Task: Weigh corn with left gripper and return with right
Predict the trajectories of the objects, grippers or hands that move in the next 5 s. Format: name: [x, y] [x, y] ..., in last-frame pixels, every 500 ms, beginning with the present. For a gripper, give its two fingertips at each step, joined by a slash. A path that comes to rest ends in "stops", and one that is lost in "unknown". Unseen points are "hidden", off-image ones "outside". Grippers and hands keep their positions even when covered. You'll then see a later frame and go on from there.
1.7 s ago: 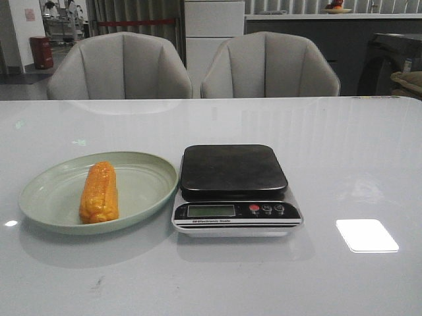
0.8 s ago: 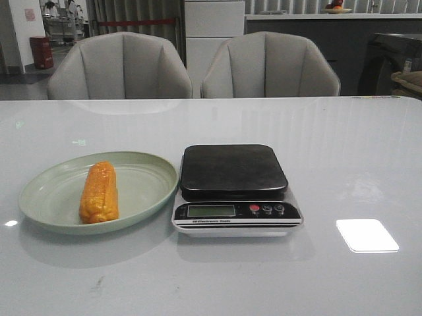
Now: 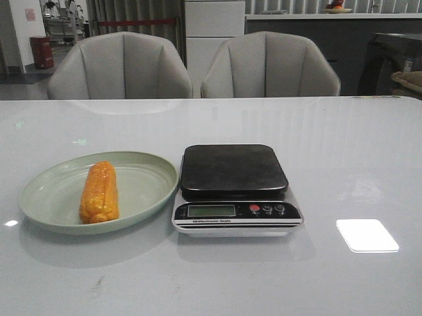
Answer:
orange corn cob: [100, 192] [100, 192] [100, 192] [100, 192] [100, 192] [144, 159] [204, 143] [223, 157] stops
robot's left gripper: outside outside outside [40, 148]/[89, 144] [76, 211]/[122, 208] [129, 177]/[151, 174] [213, 161]/[237, 159] [222, 163]/[260, 157] [184, 92]/[227, 84] [23, 35]/[66, 16] outside

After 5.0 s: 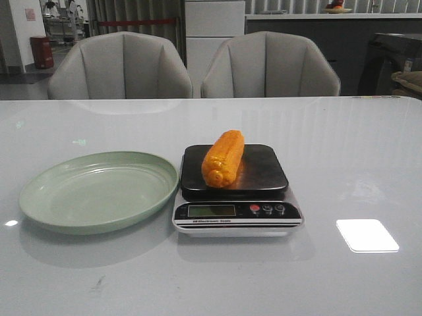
orange corn cob: [224, 159] [224, 159] [224, 159] [224, 159] [224, 159] [224, 159] [224, 159] [227, 159] [174, 165] [95, 176] [89, 193]
robot's right gripper: outside outside outside outside outside [251, 59]/[305, 71] [209, 131]/[260, 137] [211, 173]/[251, 177] [139, 151]/[175, 161] [68, 189]/[109, 200] [96, 138]/[145, 155]

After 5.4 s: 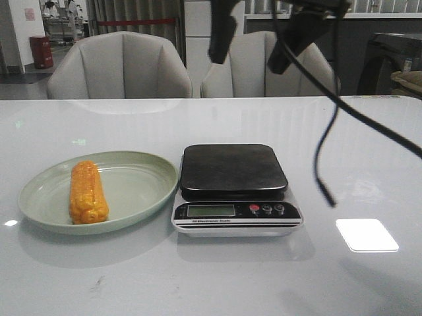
robot's right gripper: [223, 68]/[271, 78] [343, 11]/[401, 28] outside outside outside outside outside outside outside outside outside

